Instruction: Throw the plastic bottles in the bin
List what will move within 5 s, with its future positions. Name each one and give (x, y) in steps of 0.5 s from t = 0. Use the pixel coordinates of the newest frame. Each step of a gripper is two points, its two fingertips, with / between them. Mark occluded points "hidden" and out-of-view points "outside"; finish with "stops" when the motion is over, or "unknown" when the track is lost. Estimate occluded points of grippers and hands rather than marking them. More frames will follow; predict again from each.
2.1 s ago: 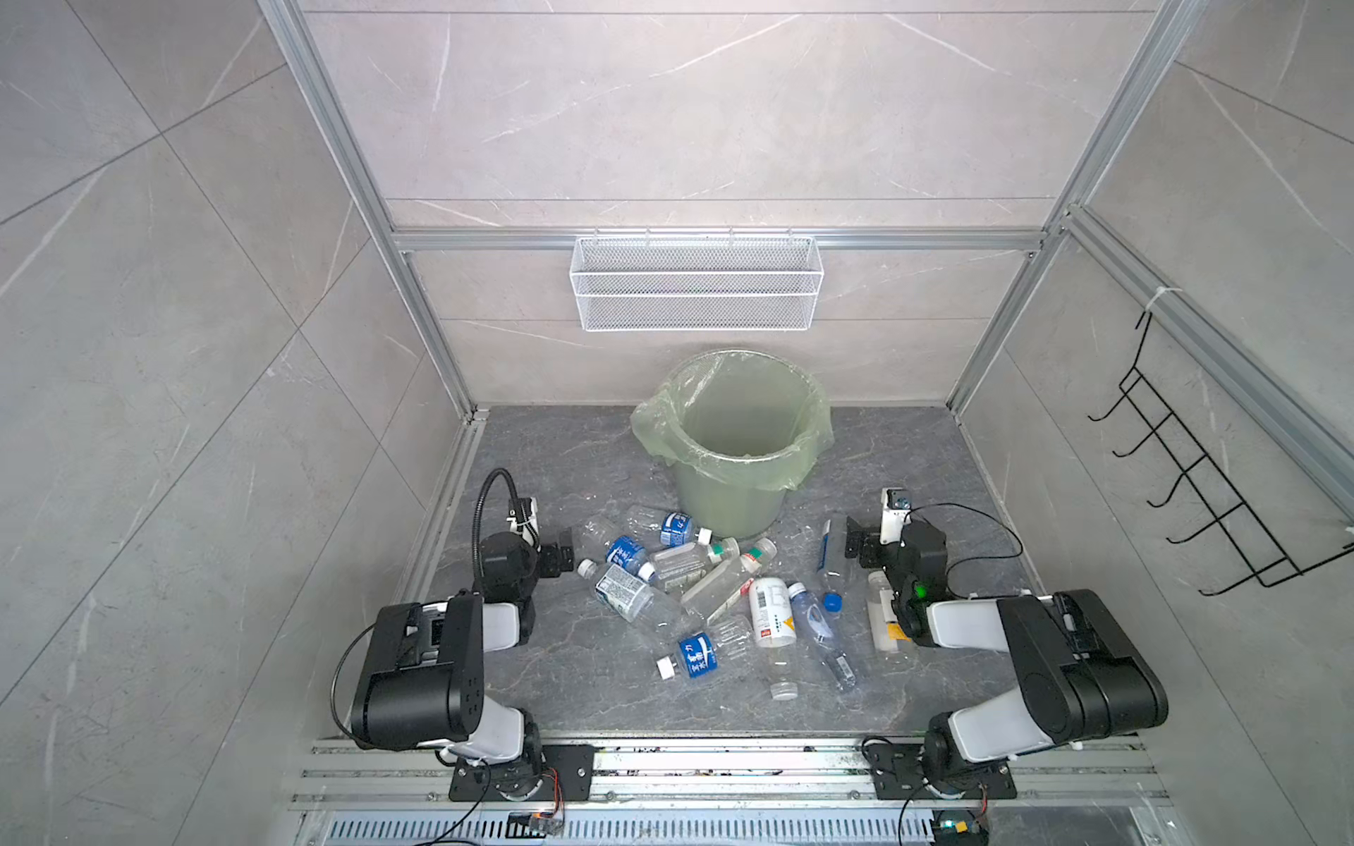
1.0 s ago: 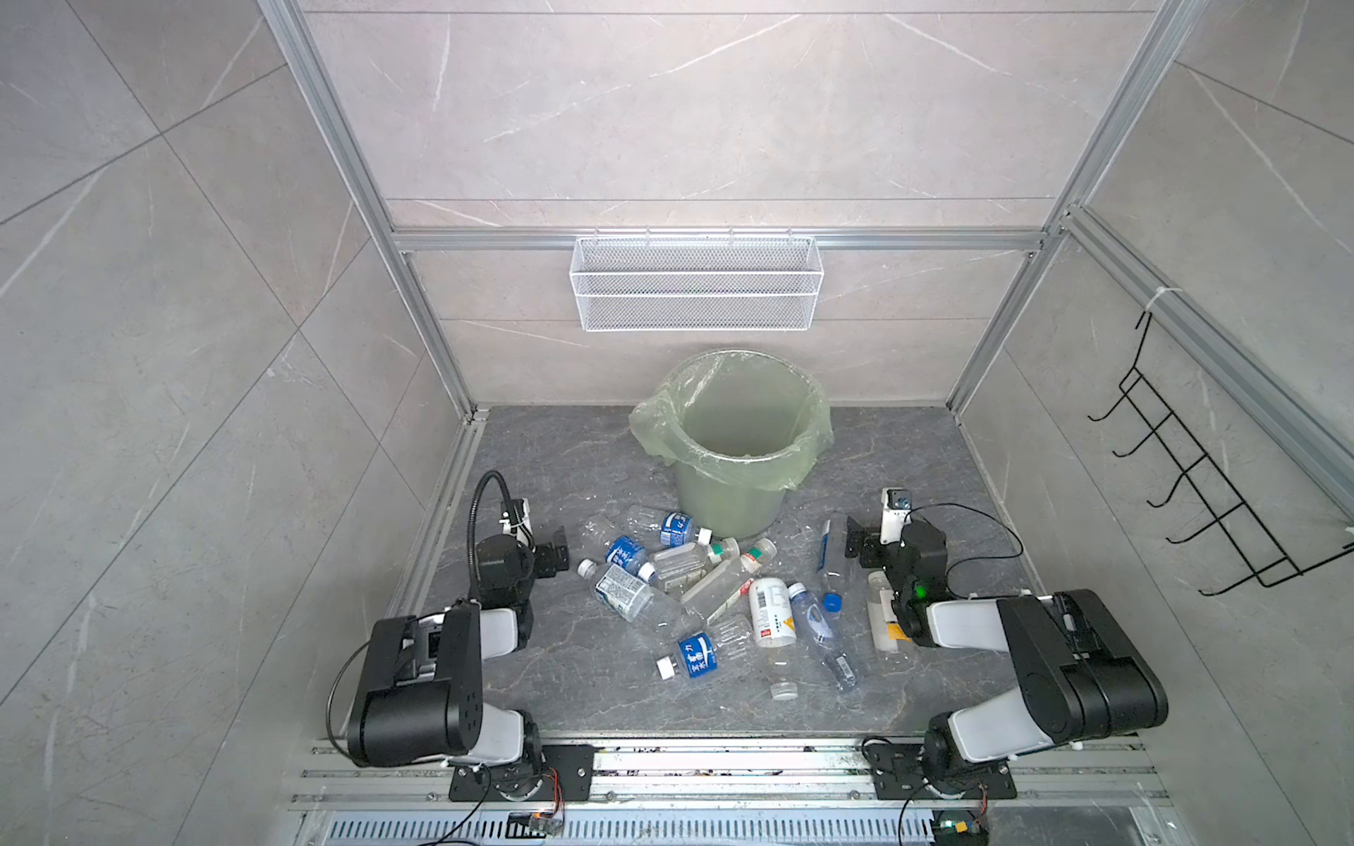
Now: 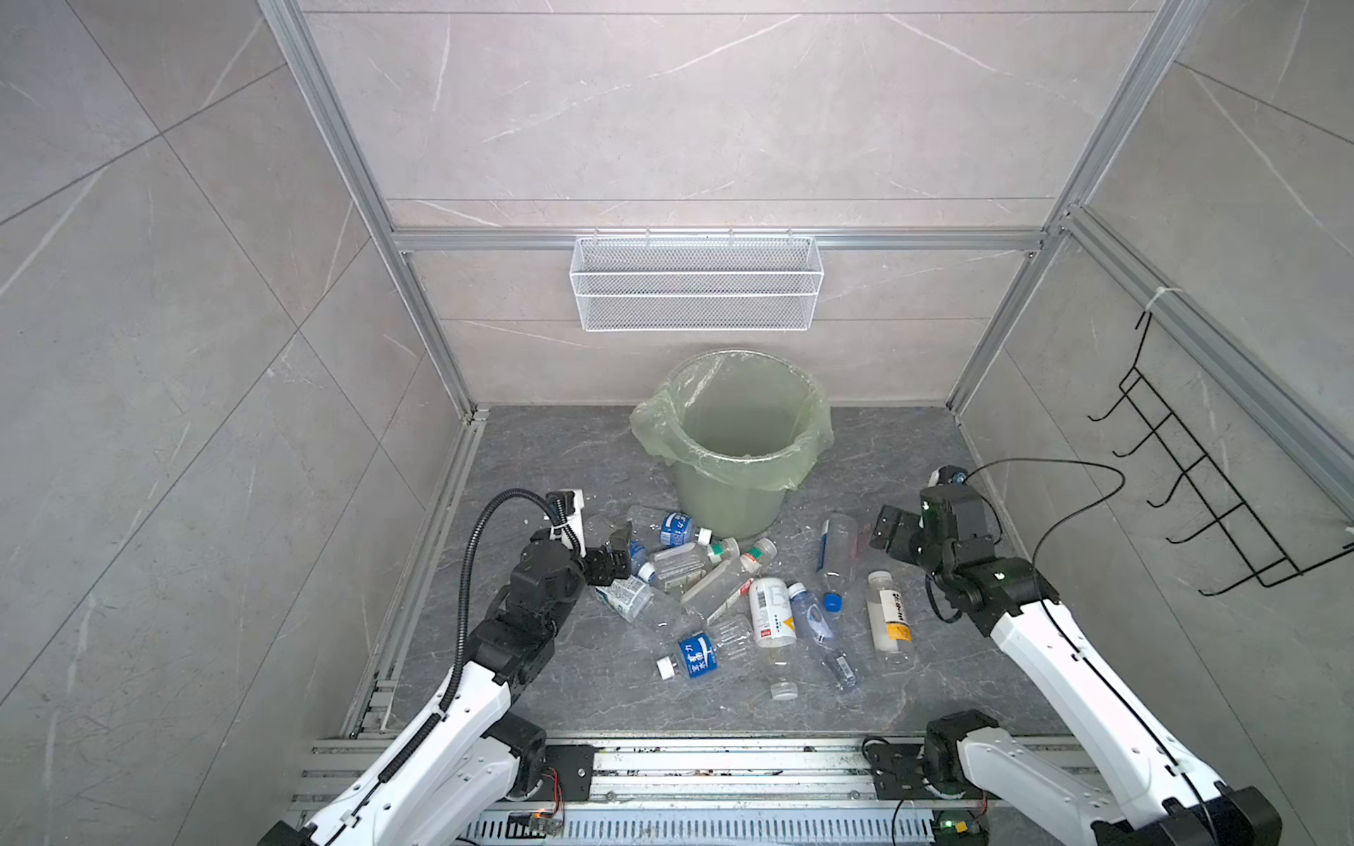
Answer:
bottle with orange and white label: (888, 620) (888, 620) (888, 620) (888, 620) (887, 619) (882, 615) (878, 603) (862, 575) (837, 536) hidden hidden
robot's left gripper: (574, 524)/(629, 525) (616, 561)/(665, 576) (617, 574)/(664, 590) stops
robot's right gripper: (881, 517)/(939, 535) (865, 575)/(920, 591) (861, 590)/(914, 610) (858, 605)/(911, 626) (863, 613)/(910, 629) (865, 616)/(900, 628) (864, 598)/(897, 607) (837, 585)/(869, 582) (815, 555)/(847, 548) (739, 342)/(800, 347) (758, 404)/(816, 406)

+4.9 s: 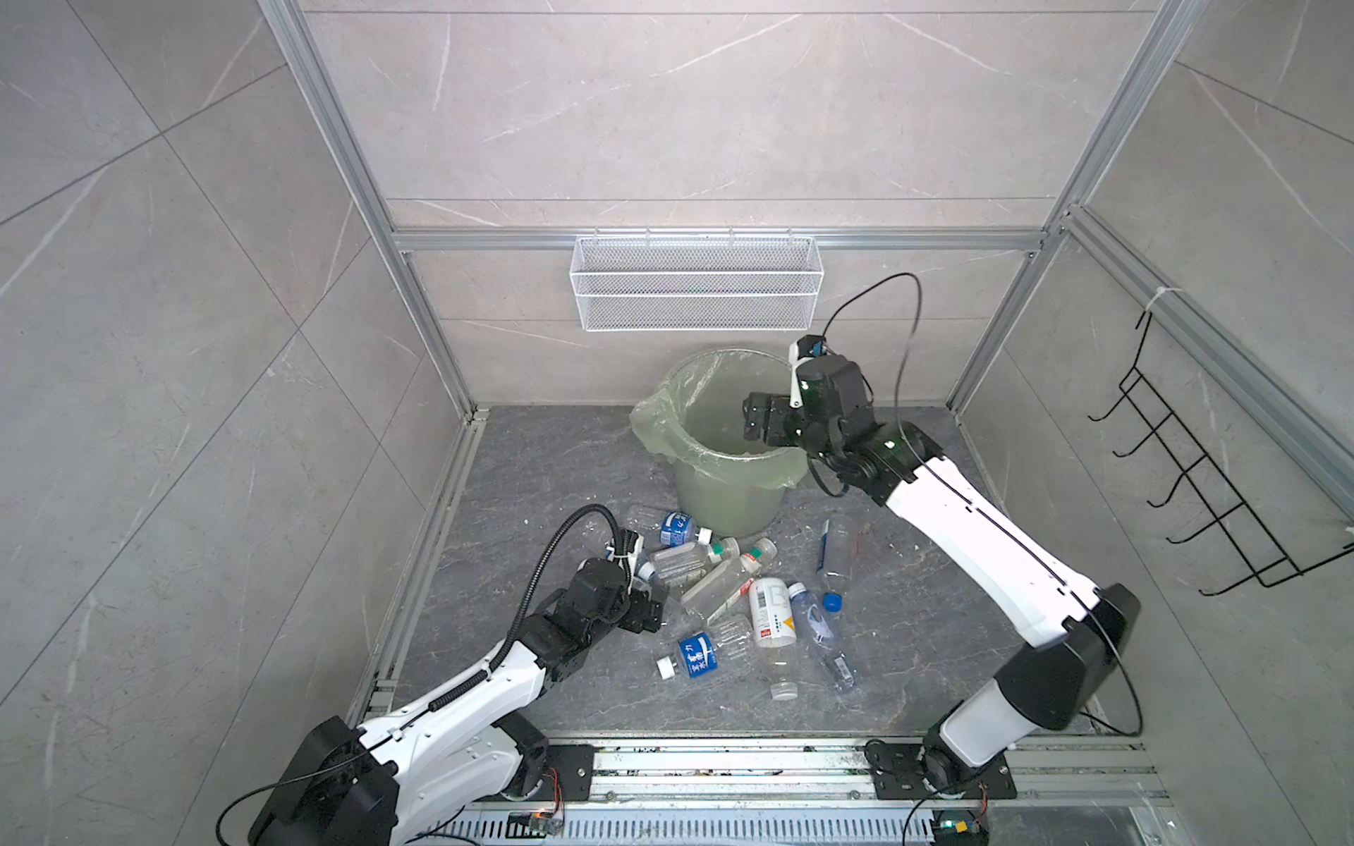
robot's left gripper: (618, 575)/(666, 589) (612, 568)/(663, 580) (647, 574)/(695, 596) (659, 581)/(708, 603) (682, 615)/(720, 647) (691, 628)/(724, 662) (694, 638)/(722, 670) (703, 642)/(730, 673) (697, 646)/(727, 676) (696, 651)/(720, 675) (684, 637)/(709, 662)
robot's right gripper: (745, 405)/(802, 406) (791, 463)/(849, 462) (832, 539)/(890, 540) (842, 585)/(899, 590) (839, 594)/(893, 601) stops

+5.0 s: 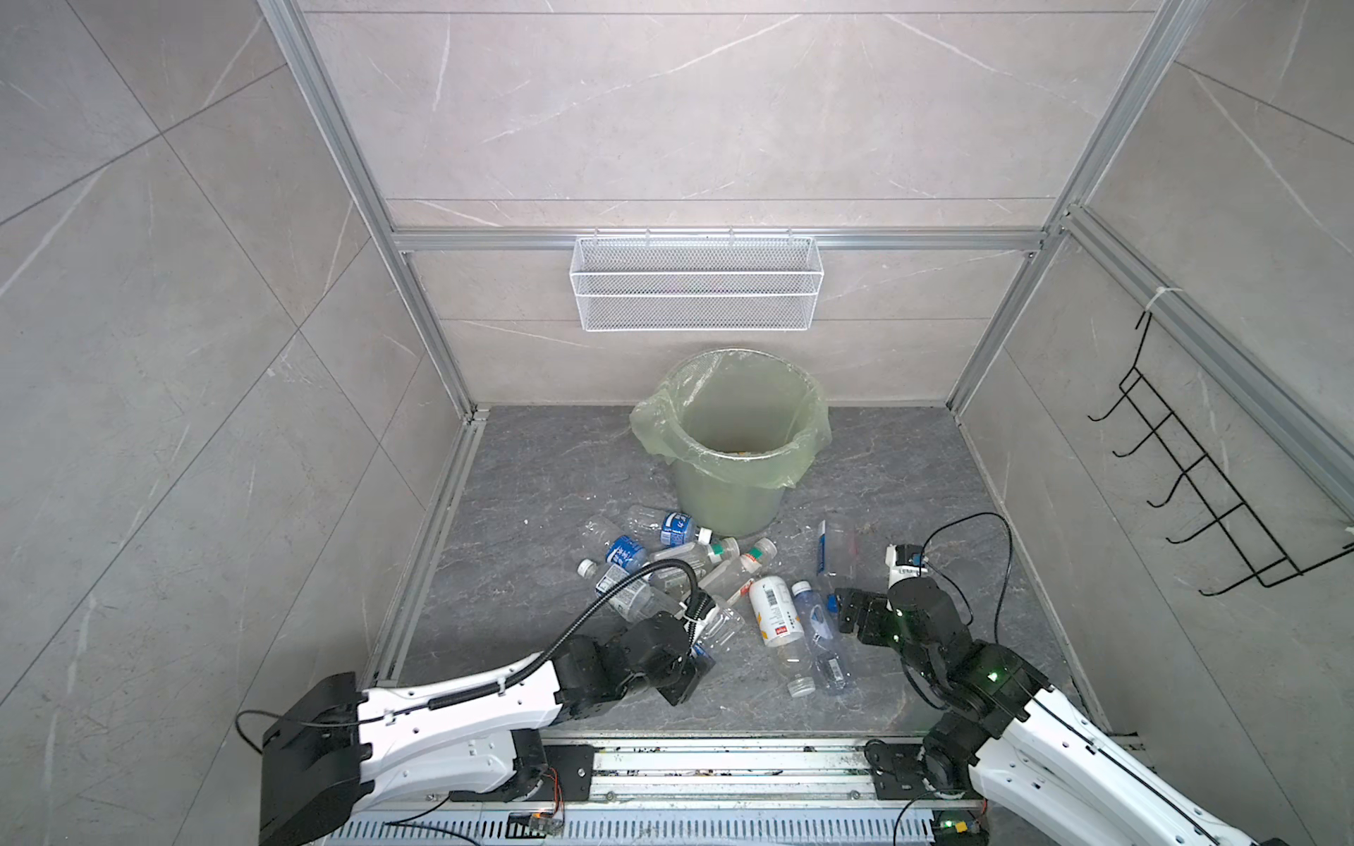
blue-label bottle with white cap: (698, 649) (653, 608) (642, 556) (698, 356) (745, 425) hidden hidden hidden hidden hidden hidden
robot's left gripper: (685, 639)/(710, 664) (642, 604)/(672, 624) (622, 556)/(658, 571) (683, 356)/(725, 364) (664, 409)/(716, 421) (636, 458)/(688, 472) (628, 549)/(678, 561) (639, 583)/(687, 605) stops
robot's right gripper: (836, 593)/(889, 600) (836, 593)/(889, 600) (836, 594)/(888, 600) (836, 594)/(889, 600) (836, 594)/(889, 600) (834, 596)/(887, 602) (826, 604)/(874, 607) (812, 585)/(862, 587) (812, 545)/(863, 553) stops

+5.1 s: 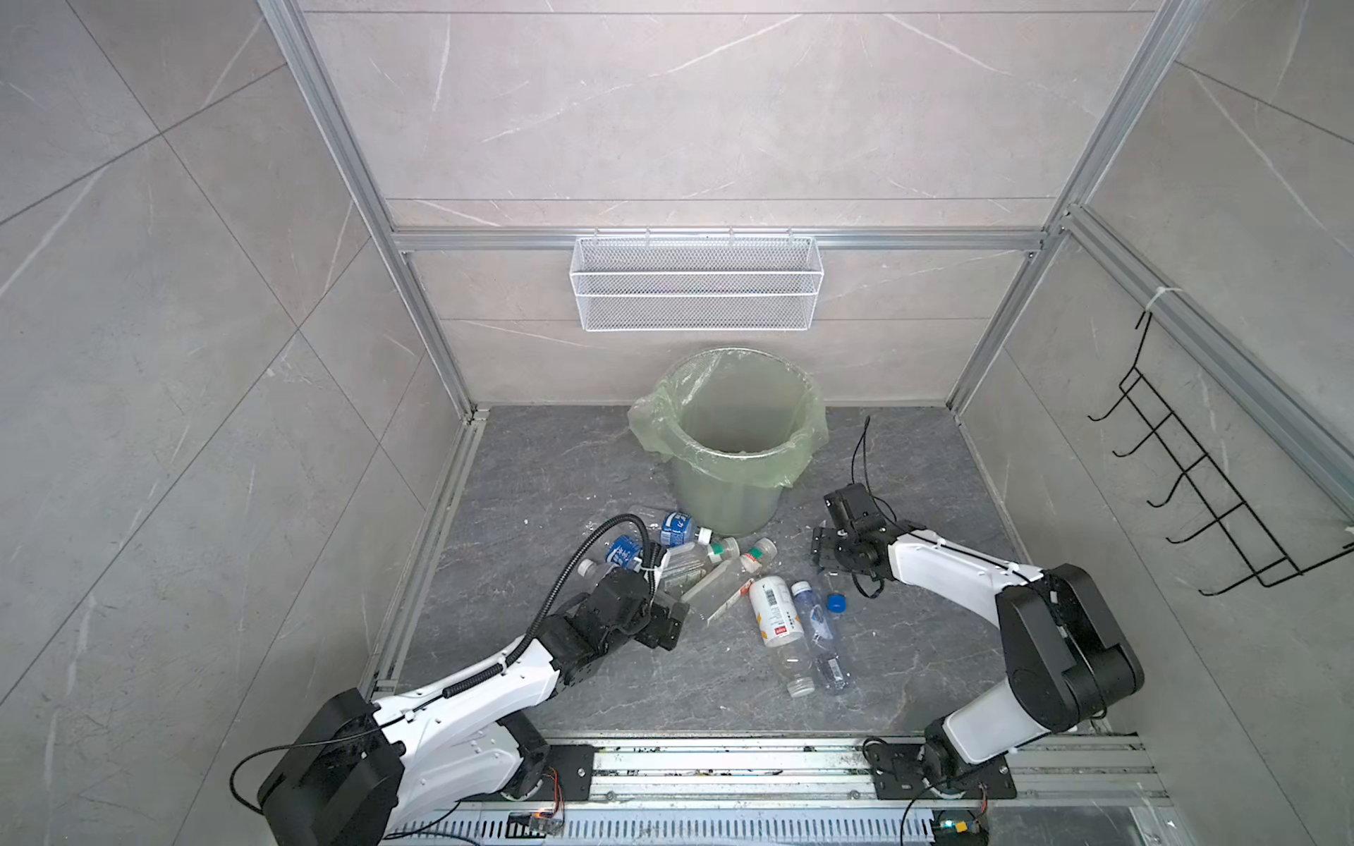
clear bottle with blue cap: (836, 558) (836, 558) (846, 549) (825, 519) (781, 475) (744, 440) (733, 443) stops
robot's left gripper: (639, 585)/(686, 608) (639, 584)/(686, 607) (640, 583)/(687, 606) (641, 583)/(688, 605) (641, 582)/(688, 605) (639, 580)/(687, 603) (639, 580)/(687, 602) (639, 576)/(688, 599) (661, 578)/(708, 605) (690, 587)/(742, 607) (731, 595)/(785, 605)
robot's right gripper: (817, 549)/(857, 555) (823, 550)/(852, 554) (843, 528)/(871, 533) (850, 531)/(876, 532) (828, 373)/(855, 376) (763, 345)/(810, 357) (803, 421)/(852, 427) (819, 540)/(867, 544) (822, 584)/(870, 589) stops

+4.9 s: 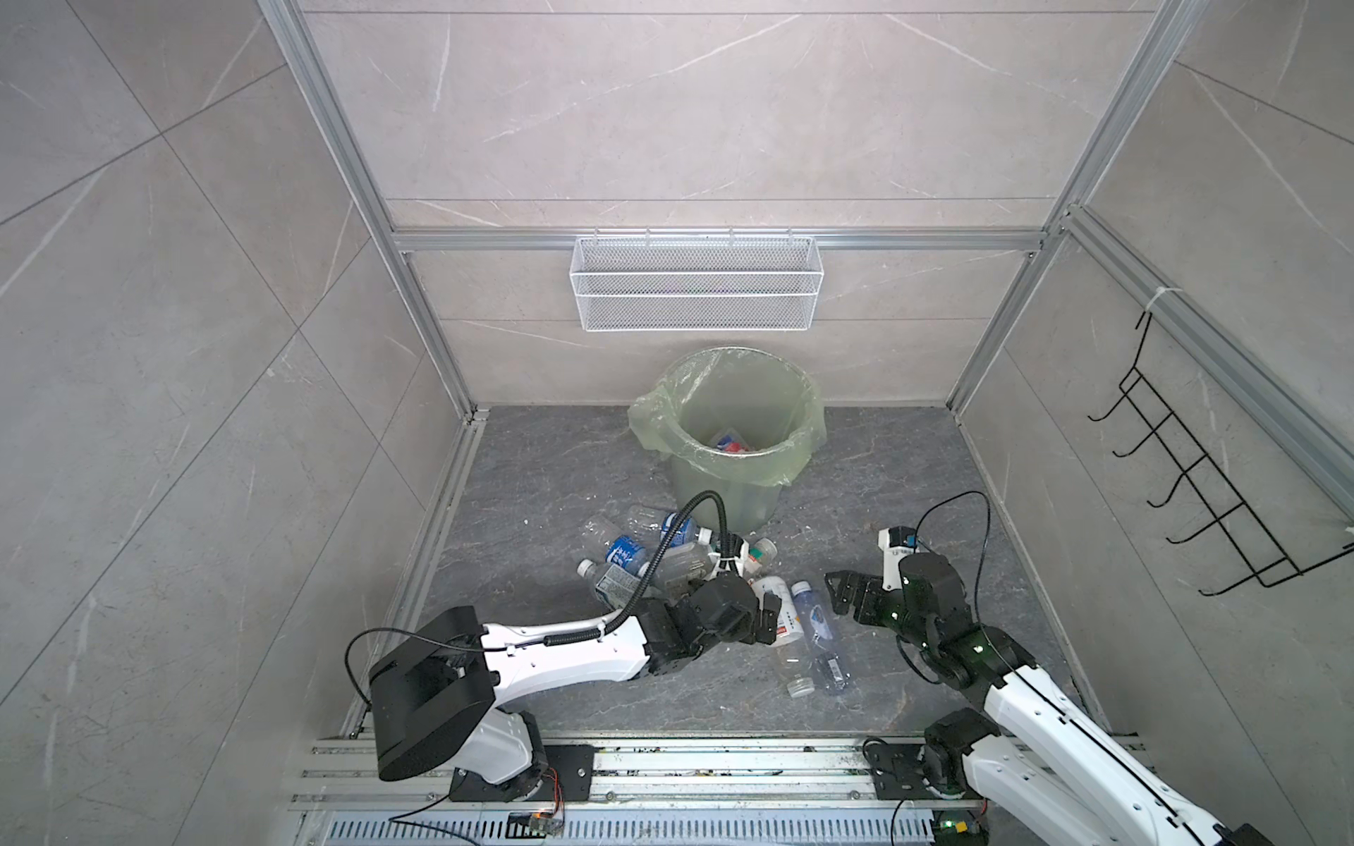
wide bottle with white label: (783, 630) (782, 631) (780, 632) (773, 632) (762, 632) (752, 627) (727, 609) (682, 562) (677, 508) (724, 456) (762, 440)
robot's left gripper: (725, 592)/(779, 603) (750, 607)/(805, 614) (753, 620)/(803, 626) (749, 624)/(793, 631) (741, 635)/(778, 645) (743, 629)/(775, 645) (707, 600)/(739, 620) (652, 569)/(689, 587) (635, 448)/(675, 458) (689, 373)/(743, 380) (625, 402)/(684, 414)

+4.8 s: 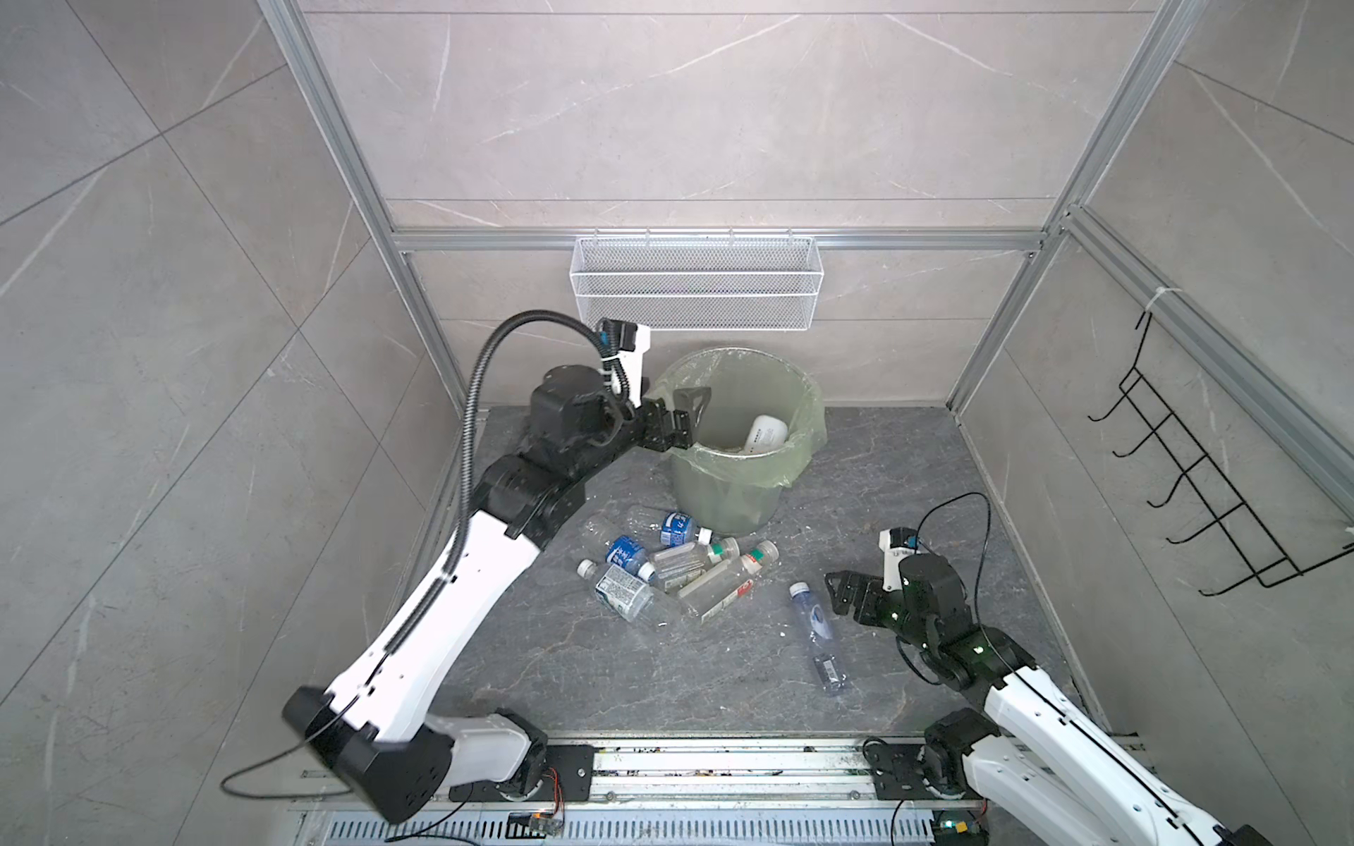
slim bluish bottle with white cap: (821, 639) (821, 639) (820, 639) (818, 639) (813, 641) (807, 640) (805, 634) (811, 616) (806, 566) (765, 451) (724, 436)
robot's left gripper: (651, 382)/(709, 393) (620, 484)/(674, 494) (622, 565)/(671, 575) (633, 571)/(679, 589) stops
robot's right gripper: (827, 578)/(873, 586) (805, 594)/(849, 593) (791, 618)/(838, 610) (791, 633)/(835, 623) (789, 637)/(826, 626) (784, 643)/(818, 629) (790, 633)/(811, 625) (794, 614)/(815, 607) (795, 580)/(816, 573) (747, 414)/(773, 410) (722, 352)/(785, 347)

